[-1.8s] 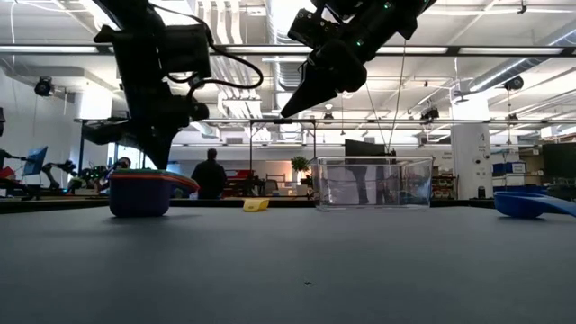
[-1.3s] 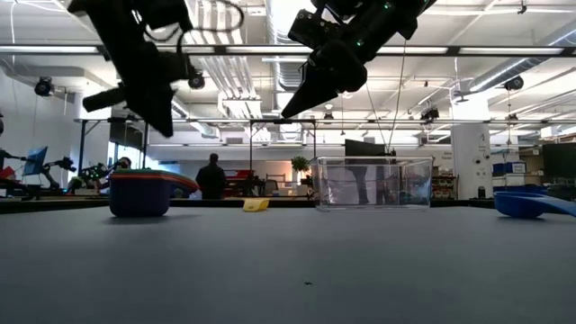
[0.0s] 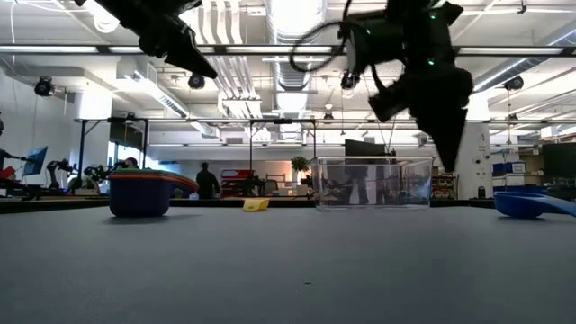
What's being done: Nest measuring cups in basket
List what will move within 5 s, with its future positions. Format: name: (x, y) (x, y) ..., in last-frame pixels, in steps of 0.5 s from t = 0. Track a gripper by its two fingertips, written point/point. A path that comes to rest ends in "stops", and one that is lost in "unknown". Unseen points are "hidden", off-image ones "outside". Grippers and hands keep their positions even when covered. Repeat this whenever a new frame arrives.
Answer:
blue measuring cup: (528, 205) (528, 205) (528, 205) (528, 205) (519, 202) (510, 199) (447, 159) (376, 144) (304, 128) (267, 124) (239, 124)
robot's left gripper: (215, 76)/(215, 76) (215, 76)/(215, 76) (215, 76)/(215, 76) (215, 76)/(215, 76) (215, 76)/(215, 76) (215, 76)/(215, 76) (217, 74)/(217, 74) (220, 48)/(220, 48) (204, 29)/(204, 29) (195, 19)/(195, 19) (181, 8)/(181, 8)
robot's right gripper: (450, 170)/(450, 170) (530, 173)/(530, 173) (558, 183)/(567, 180) (547, 200)/(568, 195) (561, 217)/outside (567, 216)/(574, 213) (485, 170)/(492, 172) (377, 133)/(379, 136) (321, 139)/(321, 140) (289, 137)/(290, 137) (260, 145)/(259, 143)

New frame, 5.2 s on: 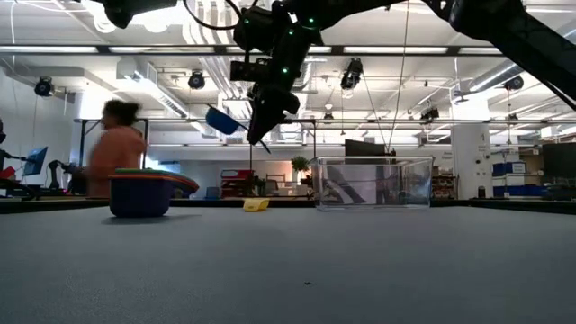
blue measuring cup: (228, 123) (208, 108) (193, 106) (179, 98) (166, 89) (153, 79) (141, 77) (139, 94) (149, 116) (154, 139) (152, 164)
robot's right gripper: (253, 142)/(251, 139) (230, 129)/(227, 123) (216, 130)/(213, 123) (202, 131)/(199, 124) (188, 122)/(186, 114) (176, 111)/(174, 103) (163, 96)/(162, 88) (162, 122)/(160, 112) (180, 147)/(176, 138) (183, 160)/(178, 151) (183, 163)/(179, 152)

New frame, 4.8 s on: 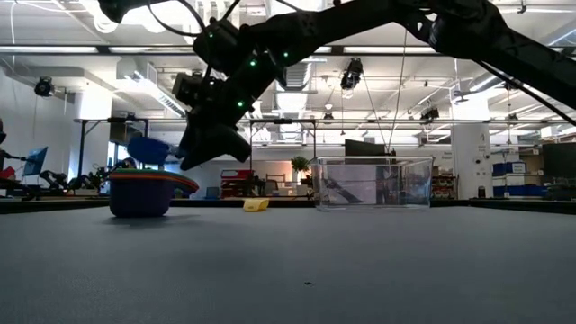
blue measuring cup: (154, 152) (151, 177) stops
robot's left gripper: outside outside outside outside outside outside outside (185, 6)/(185, 6) (223, 23)/(223, 23) (252, 79)/(252, 79) (259, 154)/(259, 154)
robot's right gripper: (184, 164)/(179, 155) (184, 160)/(180, 149) (194, 152)/(193, 148) (198, 172)/(198, 172) (198, 179)/(198, 179) (196, 177)/(196, 177) (220, 130)/(220, 130) (257, 90)/(257, 90) (284, 81)/(284, 81) (312, 39)/(312, 39) (318, 34)/(318, 34)

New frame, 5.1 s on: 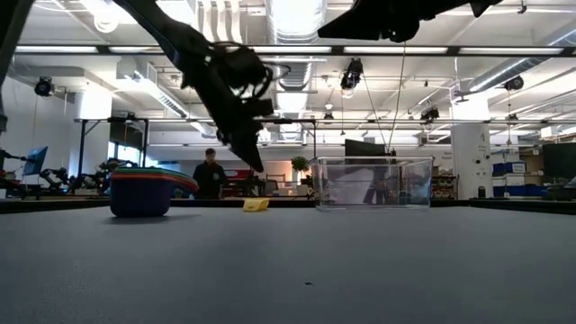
robot's left gripper: (260, 170)/(260, 170) (265, 188)/(265, 188) (265, 196)/(268, 196) (266, 196)/(271, 197) (268, 204)/(269, 205) (265, 200)/(265, 200) (252, 197)/(252, 197) (257, 196)/(255, 196) (261, 195)/(259, 195) (259, 203)/(258, 204) (259, 203)/(259, 203)

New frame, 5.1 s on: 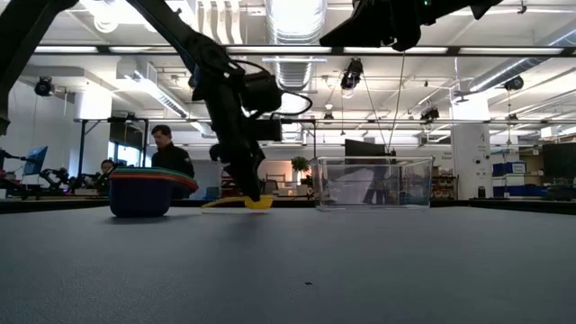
yellow measuring cup: (250, 202) (249, 139) (186, 140) (136, 143) (140, 153) (145, 163) (143, 172) stops
robot's left gripper: (257, 199)/(257, 199) (249, 134)/(249, 134) (147, 115)/(147, 115) (117, 140)/(117, 140) (124, 148)/(124, 148) (128, 149)/(125, 148) (125, 146)/(121, 145) (102, 153)/(102, 153) (99, 172)/(99, 172) (122, 172)/(122, 172) (147, 153)/(147, 153)

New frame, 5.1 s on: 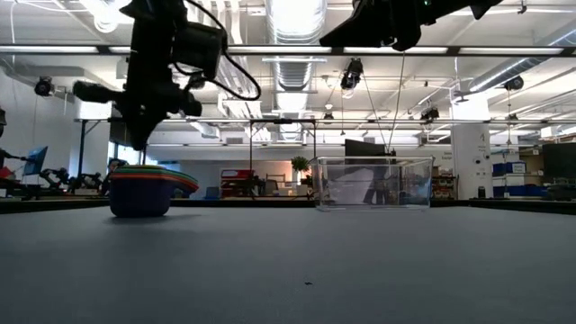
robot's left gripper: (137, 150)/(137, 150) (109, 169)/(109, 169) (123, 174)/(123, 174) (147, 170)/(147, 170) (143, 169)/(143, 169) (147, 170)/(147, 170) (139, 168)/(139, 168) (143, 173)/(143, 173) (151, 173)/(151, 173) (159, 173)/(159, 173) (158, 163)/(158, 163)

